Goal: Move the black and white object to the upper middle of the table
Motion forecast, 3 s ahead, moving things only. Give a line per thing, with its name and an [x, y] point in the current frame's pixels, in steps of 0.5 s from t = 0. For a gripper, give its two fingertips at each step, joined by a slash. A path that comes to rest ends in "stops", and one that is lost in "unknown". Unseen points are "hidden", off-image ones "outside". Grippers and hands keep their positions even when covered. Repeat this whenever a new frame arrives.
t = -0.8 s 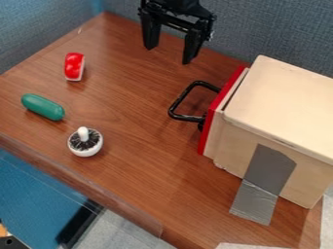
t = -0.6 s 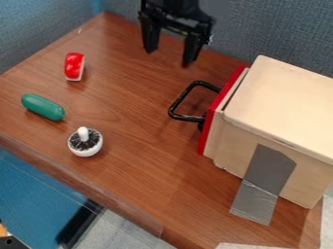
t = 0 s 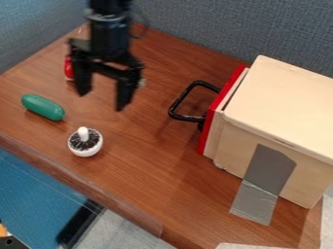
black and white toy mushroom: [85, 142] [85, 142] [84, 141] [87, 134] [106, 103] [132, 67] [145, 64]
black robot gripper: [83, 95]/[120, 110] [63, 115]/[98, 131] [63, 131]/[92, 144] [67, 130]/[93, 142] [86, 100]/[113, 111] [113, 65]/[139, 75] [129, 62]/[152, 70]

